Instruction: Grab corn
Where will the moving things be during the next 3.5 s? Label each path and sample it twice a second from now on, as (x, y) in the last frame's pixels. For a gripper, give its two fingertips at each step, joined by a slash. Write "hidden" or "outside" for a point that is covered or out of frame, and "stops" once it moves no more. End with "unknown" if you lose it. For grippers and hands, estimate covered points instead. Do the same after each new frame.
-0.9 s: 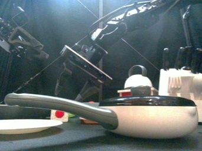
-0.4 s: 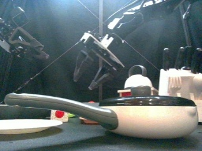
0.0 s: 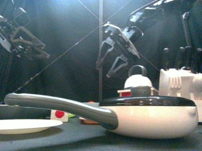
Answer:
left gripper: (45, 47)/(49, 56) (59, 48)/(62, 58) (86, 61)/(85, 70) (110, 73)/(106, 80) (119, 87)/(112, 92) (116, 103)/(106, 105) (115, 111)/(104, 113) (115, 114)/(105, 115)
right gripper: (98, 69)/(108, 77) (116, 55)/(122, 62) (132, 56)/(136, 64) (139, 56)/(143, 64) (142, 56)/(146, 65) (143, 57)/(147, 66) stops

